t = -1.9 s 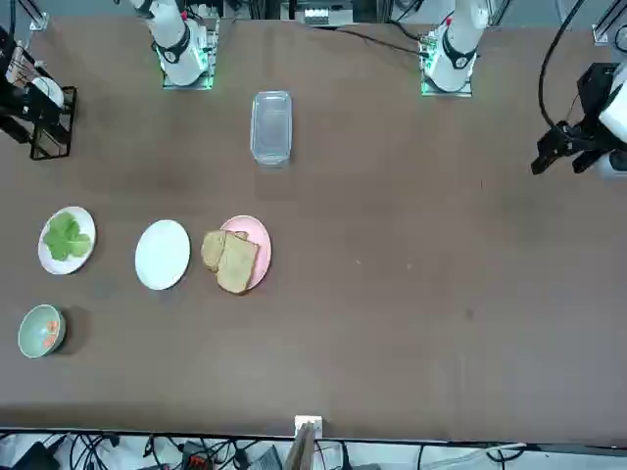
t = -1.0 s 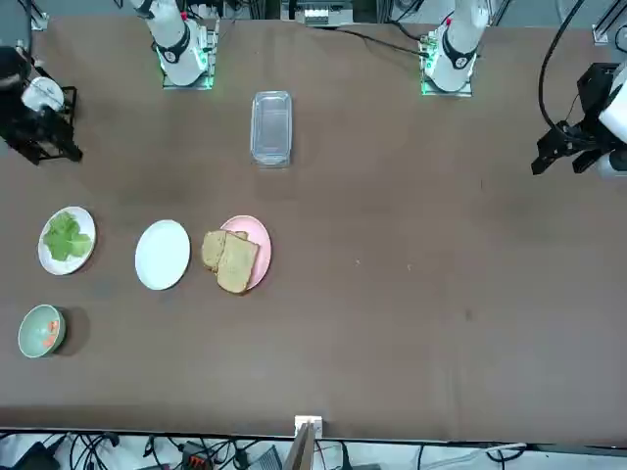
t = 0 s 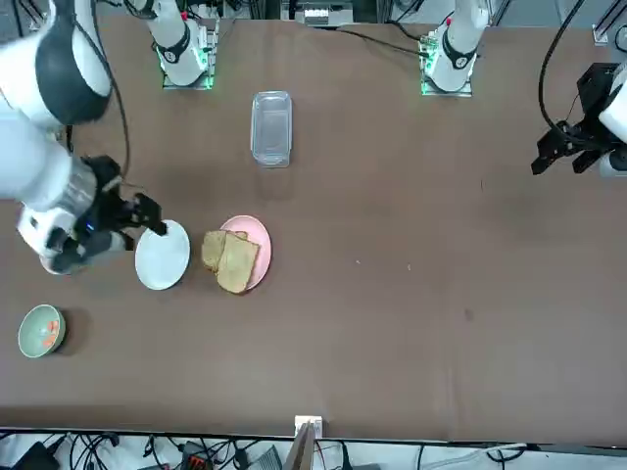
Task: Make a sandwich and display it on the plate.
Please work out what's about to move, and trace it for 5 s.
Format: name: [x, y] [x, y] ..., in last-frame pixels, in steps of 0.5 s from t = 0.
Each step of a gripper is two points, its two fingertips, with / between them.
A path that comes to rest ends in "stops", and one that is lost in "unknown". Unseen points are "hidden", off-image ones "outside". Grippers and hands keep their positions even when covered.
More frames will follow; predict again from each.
left gripper: [164, 231]/[130, 245] [191, 257]/[165, 276] [213, 269]/[191, 292] [225, 266]/[205, 289] [230, 271]/[212, 292] [229, 275]/[213, 295] [229, 277]/[216, 295] [231, 276]/[219, 293] [232, 277]/[221, 291] [231, 278]/[224, 288] [229, 278]/[224, 286]

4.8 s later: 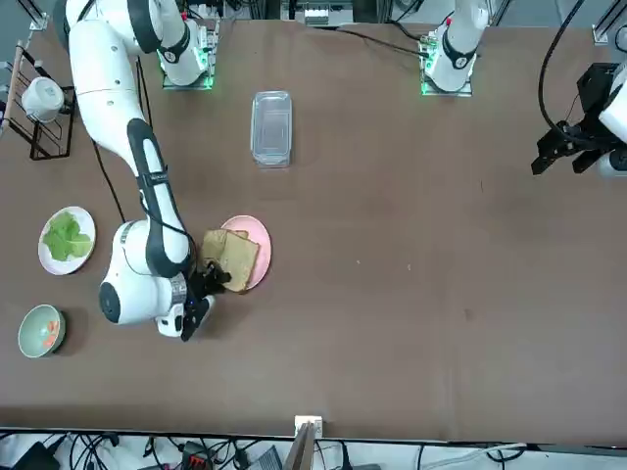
bread slice: [238, 261] [235, 263] [225, 265] [197, 269] [170, 272] [144, 278] [129, 273] [129, 262] [136, 257] [142, 254] [148, 254]
left gripper: [230, 278]/[225, 287] [227, 278]/[222, 286] [217, 278]/[212, 285] [186, 280]/[182, 285] [155, 282]/[152, 286] [126, 285]/[124, 289] [112, 276]/[110, 280] [112, 262]/[110, 266] [120, 254]/[118, 258] [127, 249]/[125, 253] [132, 249]/[130, 253]

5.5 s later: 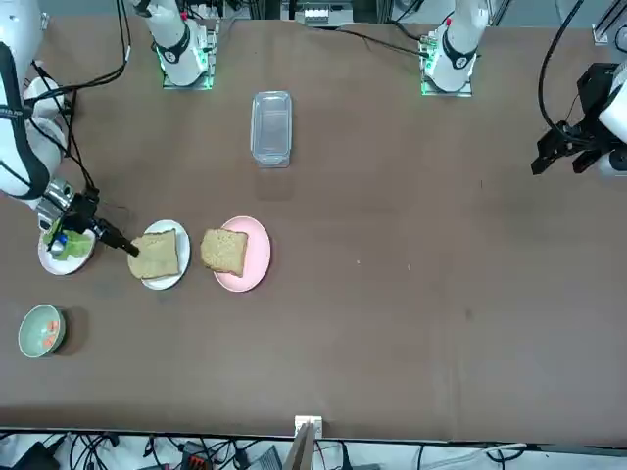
left gripper: [138, 251]/[136, 255] [141, 250]/[139, 254] [143, 249]/[140, 254] [134, 248]/[130, 252] [112, 244]/[107, 247] [101, 243]/[94, 248] [89, 257]/[71, 262] [77, 270]/[47, 276] [72, 283]/[41, 291] [71, 297]/[41, 306] [69, 308]/[43, 319]

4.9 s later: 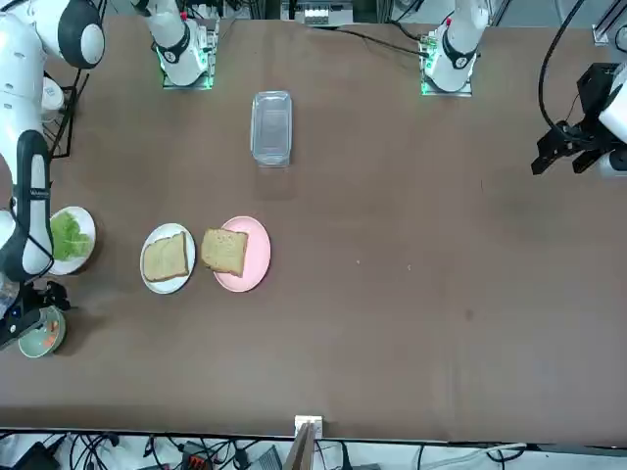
green bowl: [42, 331] [41, 333] [40, 335] [35, 332] [59, 312] [97, 295] [143, 272] [162, 255] [166, 248] [164, 249] [158, 251]
orange shrimp pieces: [51, 334] [50, 336] [48, 338] [44, 334] [62, 317] hidden hidden hidden hidden hidden hidden
left gripper: [70, 306]/[41, 318] [68, 312]/[47, 320] [66, 318]/[52, 322] [64, 314]/[54, 317] [82, 298]/[73, 301] [117, 287]/[110, 290] [157, 268]/[150, 270] [172, 252]/[166, 254] [168, 243]/[163, 246] [165, 241]/[160, 245] [157, 242]/[152, 246]

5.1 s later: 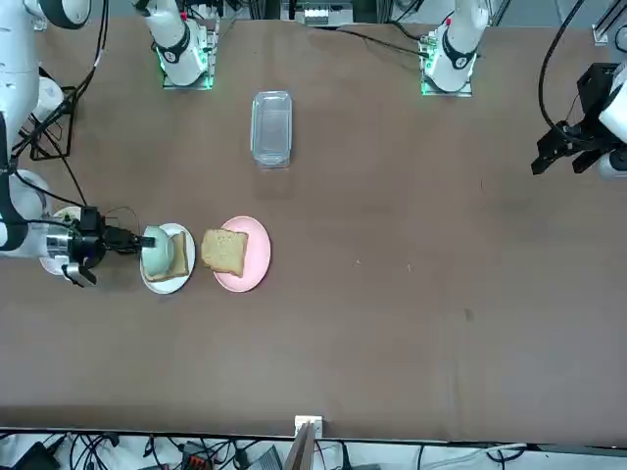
green bowl: [157, 252] [157, 253] [156, 252] [152, 250] [152, 246] [156, 243] [144, 248] [127, 256] [111, 263] [77, 293] [42, 313]
left gripper: [155, 242]/[150, 246] [153, 240]/[148, 245] [151, 238]/[146, 243] [146, 235]/[143, 240] [145, 231]/[141, 236] [147, 228]/[143, 234] [138, 234]/[133, 239] [124, 242]/[118, 246] [111, 251]/[104, 254] [90, 277]/[83, 279] [65, 293]/[56, 297]

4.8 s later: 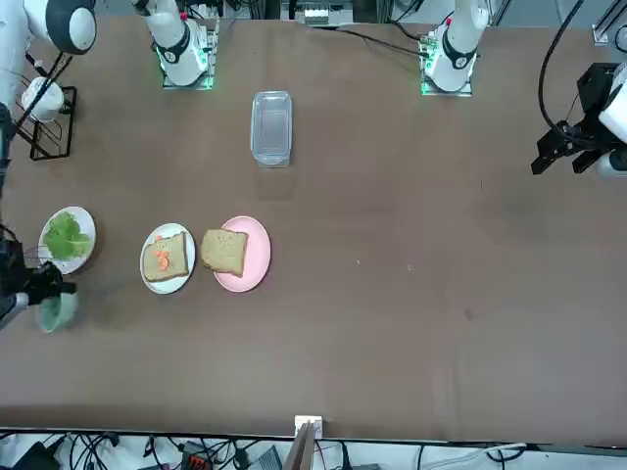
green bowl: [57, 306] [34, 318] [33, 327] stops
left gripper: [76, 288]/[68, 291] [60, 298]/[50, 302] [59, 308]/[49, 311] [62, 313]/[49, 315] [60, 311]/[35, 317] [48, 279]/[19, 294] [48, 240]/[21, 255] [62, 223]/[36, 234] [70, 226]/[46, 233] [76, 227]/[55, 232] [76, 229]/[60, 233]

